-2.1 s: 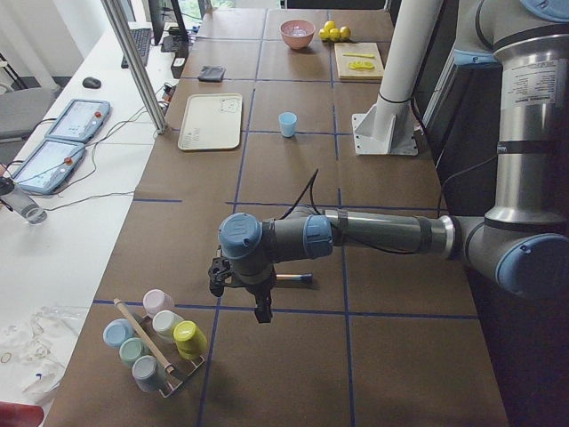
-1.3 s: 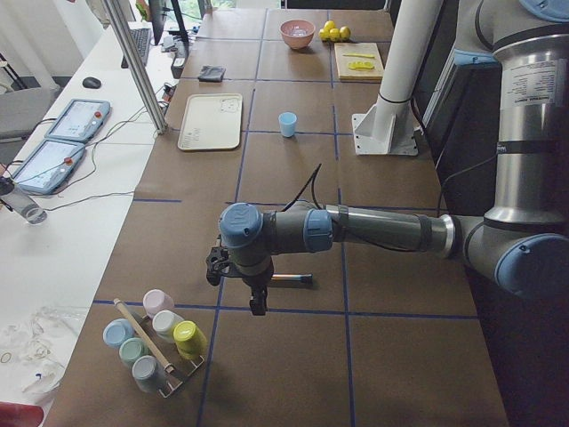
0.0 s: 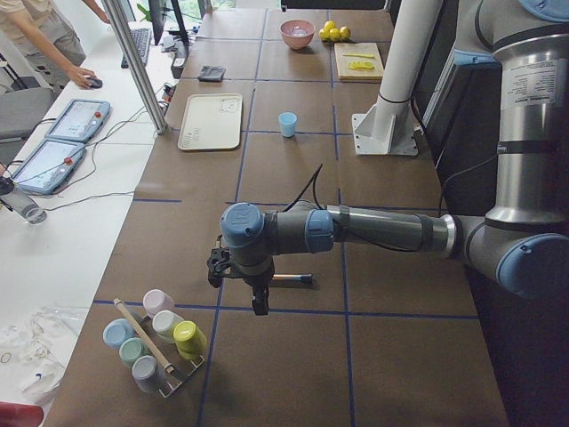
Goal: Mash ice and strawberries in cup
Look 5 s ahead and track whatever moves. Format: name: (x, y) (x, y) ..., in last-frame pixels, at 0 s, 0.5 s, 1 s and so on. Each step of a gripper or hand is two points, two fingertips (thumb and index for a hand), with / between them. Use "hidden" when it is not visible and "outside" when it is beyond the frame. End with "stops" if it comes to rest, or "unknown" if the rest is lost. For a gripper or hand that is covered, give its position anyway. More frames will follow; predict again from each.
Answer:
hand on the left: (93, 74)/(99, 80) (93, 74)/(99, 81) (98, 71)/(104, 77) (111, 60)/(119, 62) (125, 49)/(134, 48) (136, 40)/(146, 37) (136, 40)/(145, 37) (136, 40)/(145, 37) (130, 44)/(139, 42) (117, 55)/(124, 56) (103, 66)/(110, 70)
robot's left gripper: (266, 309)/(267, 277) (265, 308)/(267, 275) (261, 297)/(264, 265) (260, 295)/(263, 263) (260, 294)/(263, 263) (260, 293)/(263, 261) (259, 291)/(263, 260) (261, 291)/(265, 259) (263, 290)/(266, 259) (263, 290)/(266, 258) (264, 286)/(268, 254)
robot's right gripper: (284, 13)/(285, 6) (286, 18)/(293, 11) (294, 19)/(303, 13) (292, 21)/(302, 17) (290, 27)/(301, 23) (290, 30)/(301, 26) (291, 32)/(302, 28) (292, 32)/(301, 29) (294, 32)/(299, 31) (294, 31)/(298, 30) (292, 27)/(296, 25)

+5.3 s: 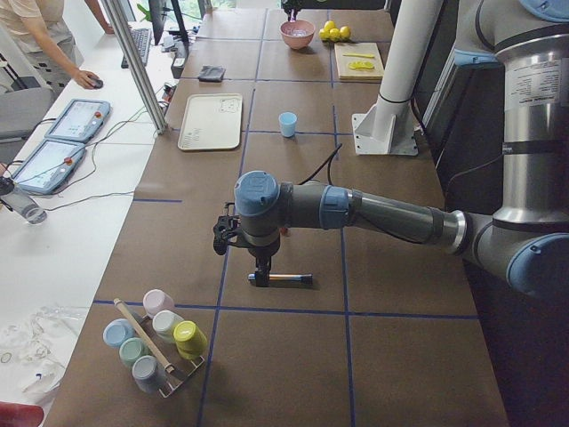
hand on the left: (93, 74)/(100, 80) (93, 74)/(100, 80) (94, 74)/(100, 80) (94, 74)/(100, 81) (94, 75)/(100, 81) (94, 75)/(100, 82) (96, 62)/(103, 67) (98, 54)/(106, 58) (99, 54)/(107, 60) (97, 47)/(104, 54) (94, 36)/(99, 44)
hand on the right: (107, 32)/(115, 33) (107, 32)/(115, 33) (107, 32)/(115, 33) (107, 32)/(115, 33) (107, 32)/(115, 33) (107, 32)/(115, 33) (107, 32)/(115, 33) (107, 32)/(115, 33) (107, 32)/(115, 33) (106, 26)/(113, 29) (105, 20)/(110, 24)
robot's right gripper: (288, 23)/(292, 22) (279, 30)/(283, 29) (278, 61)/(281, 60) (282, 98)/(286, 96) (282, 115)/(286, 113) (285, 118)/(289, 116) (281, 114)/(286, 111) (269, 74)/(275, 72) (285, 44)/(287, 40) (296, 28)/(296, 23) (298, 27)/(298, 23)

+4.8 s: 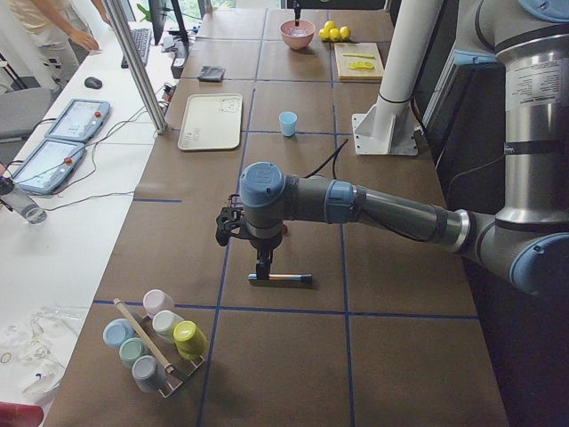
hand on the left: (94, 40)/(100, 48) (94, 30)/(98, 38) (93, 20)/(96, 27) (92, 12)/(95, 19) stops
robot's right gripper: (298, 27)/(297, 22) (298, 28)/(298, 23) (299, 30)/(299, 25) (301, 34)/(301, 29) (301, 35)/(301, 31) (301, 35)/(301, 34) (299, 32)/(299, 31) (291, 32)/(292, 31) (283, 63)/(285, 63) (284, 102)/(286, 101) (289, 112)/(291, 111)

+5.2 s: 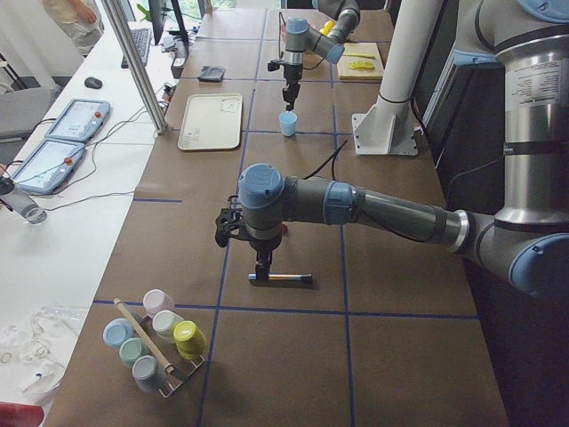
robot's right gripper: (290, 113)/(292, 112) (284, 108)/(290, 105) (269, 63)/(276, 60) (283, 30)/(287, 25) (294, 27)/(296, 21) (290, 31)/(293, 25) (292, 34)/(295, 28) (294, 36)/(296, 30) (295, 36)/(296, 33) (295, 35)/(295, 33) (286, 32)/(286, 31)

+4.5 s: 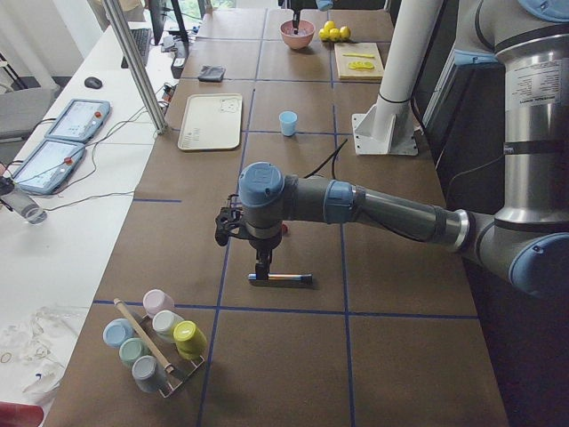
robot's left gripper: (265, 276)/(269, 244) (265, 275)/(269, 244) (263, 273)/(268, 242) (260, 271)/(266, 240) (262, 269)/(269, 238) (263, 267)/(270, 237) (265, 257)/(270, 230) (268, 247)/(269, 223) (279, 236)/(278, 216) (285, 236)/(286, 217) (286, 236)/(286, 219)
robot's right gripper: (295, 35)/(295, 33) (286, 32)/(286, 31) (278, 61)/(280, 60) (281, 100)/(284, 99) (284, 114)/(286, 113) (284, 116)/(291, 112) (270, 78)/(281, 76) (263, 36)/(272, 34) (264, 22)/(270, 19) stops

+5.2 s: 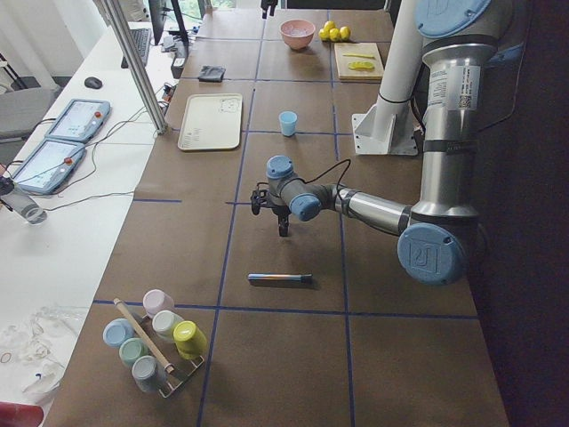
robot's left gripper: (285, 236)/(285, 221) (283, 230)/(283, 224) (275, 193)/(275, 186) (287, 132)/(286, 126) (286, 115)/(285, 109) (285, 116)/(284, 107) (283, 120)/(281, 105) (275, 156)/(277, 142) (265, 222)/(271, 208) (255, 268)/(260, 251) (259, 286)/(262, 267)

